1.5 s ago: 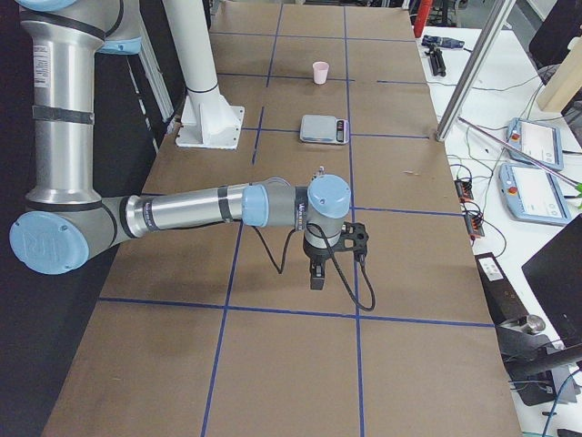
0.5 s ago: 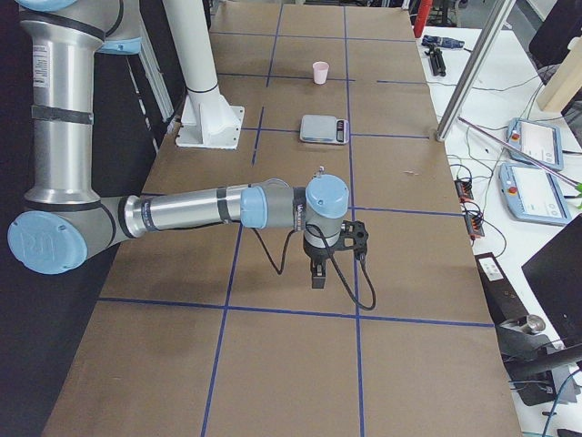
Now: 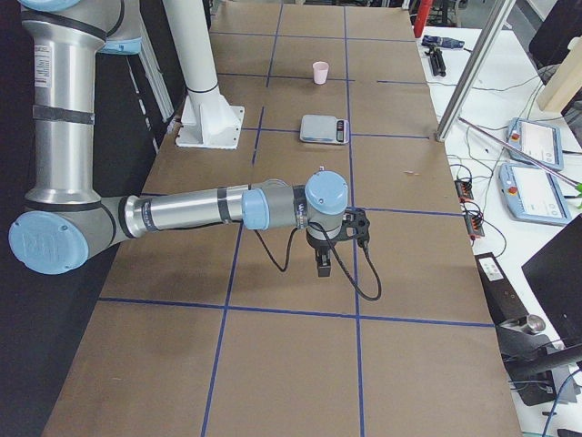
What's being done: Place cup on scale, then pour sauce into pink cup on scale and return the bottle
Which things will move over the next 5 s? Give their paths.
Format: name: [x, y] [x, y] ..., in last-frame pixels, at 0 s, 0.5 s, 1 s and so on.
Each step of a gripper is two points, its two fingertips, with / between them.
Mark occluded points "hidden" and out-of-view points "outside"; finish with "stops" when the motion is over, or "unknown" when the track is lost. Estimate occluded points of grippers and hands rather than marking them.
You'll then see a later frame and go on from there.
pink cup: [320, 73] [320, 73] [320, 73] [320, 73] [320, 73] [320, 75] [321, 78] [321, 81] [320, 97] [321, 109] [323, 115]
robot's left gripper: [338, 3]/[333, 10] [327, 27]/[323, 33] [327, 46]/[323, 54] [326, 56]/[322, 64] [325, 61]/[321, 69] [325, 66]/[322, 72] [322, 71]/[322, 71] [323, 75]/[323, 75] [321, 94]/[321, 94] [322, 108]/[322, 109] [324, 112]/[324, 113]

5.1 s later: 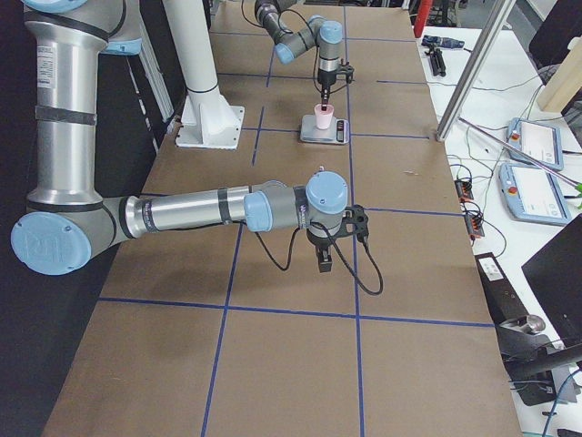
robot's left gripper: [324, 113]/[324, 113] [324, 109]/[323, 115] [320, 95]/[319, 102] [320, 87]/[319, 94] [324, 83]/[324, 90] [334, 72]/[333, 79] [338, 65]/[338, 72] [337, 59]/[337, 65] stops
robot's right gripper: [318, 235]/[323, 265] [318, 236]/[323, 265] [323, 224]/[328, 252] [322, 202]/[328, 226] [305, 196]/[312, 219] [287, 182]/[293, 204] [290, 177]/[291, 198] [303, 182]/[301, 202] [304, 186]/[303, 205] [307, 181]/[306, 200] [310, 181]/[309, 199]

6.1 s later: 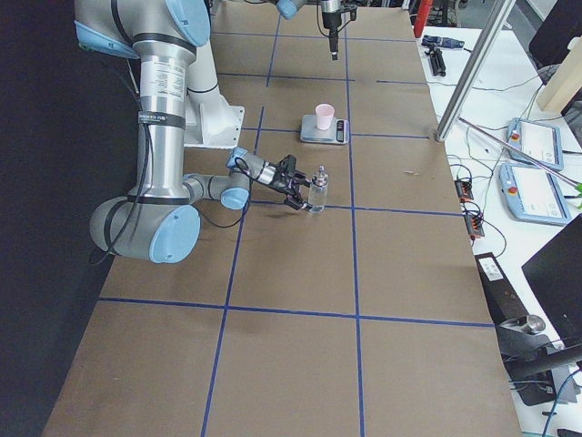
clear glass sauce bottle: [317, 191] [317, 191] [317, 191] [318, 191] [322, 185] [327, 178] [330, 161] [333, 138] [333, 128] [333, 122] [333, 119]
robot's right gripper: [315, 189]/[313, 207] [318, 190]/[316, 209] [320, 190]/[318, 208] [322, 192]/[320, 208] [324, 187]/[323, 200] [331, 181]/[331, 194] [336, 167]/[336, 176] [337, 143]/[338, 152] [336, 130]/[338, 137] stops

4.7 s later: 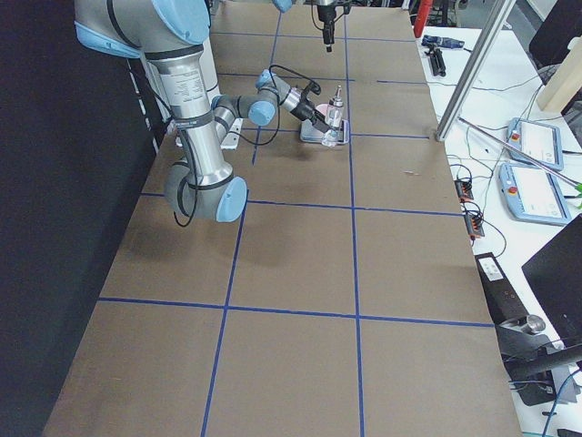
robot's right gripper: [334, 129]/[336, 136] [333, 133]/[336, 135] [334, 134]/[338, 133] [337, 135]/[341, 130] [337, 136]/[341, 129] [337, 135]/[341, 126] [338, 134]/[342, 125] stops

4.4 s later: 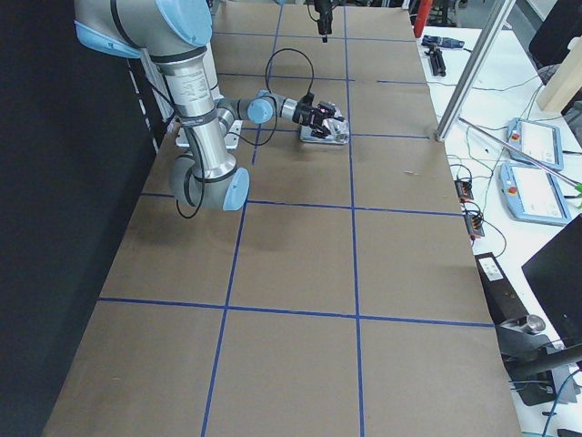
clear glass sauce bottle: [335, 123] [335, 124] [335, 124] [335, 125] [335, 122] [334, 124] [332, 129] [330, 133] [329, 139] [330, 153] [330, 167]
robot's right gripper: [340, 135]/[345, 122] [341, 136]/[345, 122] [341, 136]/[346, 121] [341, 135]/[346, 120] [341, 134]/[345, 122] [339, 135]/[342, 128] [336, 136]/[340, 134] [334, 141]/[336, 146] [333, 149]/[335, 157] [333, 157]/[335, 167] [332, 170]/[334, 180]

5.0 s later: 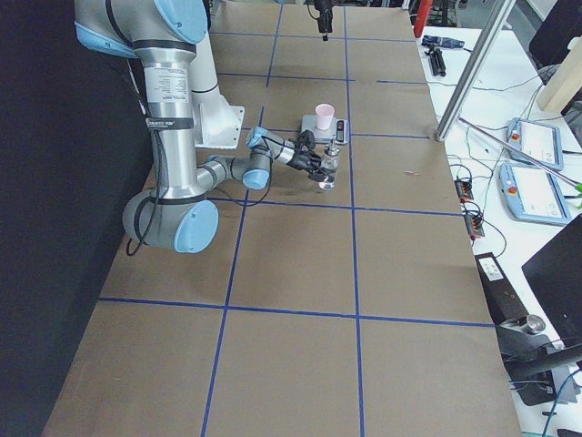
clear glass sauce bottle: [330, 167] [330, 173] [331, 180] [331, 184] [331, 183] [329, 183] stops
robot's right gripper: [332, 169]/[334, 179] [331, 178]/[333, 190] [330, 187]/[332, 199] [333, 185]/[335, 198] [333, 185]/[335, 197] [332, 185]/[333, 197] [329, 181]/[331, 197] [327, 180]/[329, 198] [318, 179]/[321, 197] [308, 181]/[312, 199] [297, 189]/[301, 208]

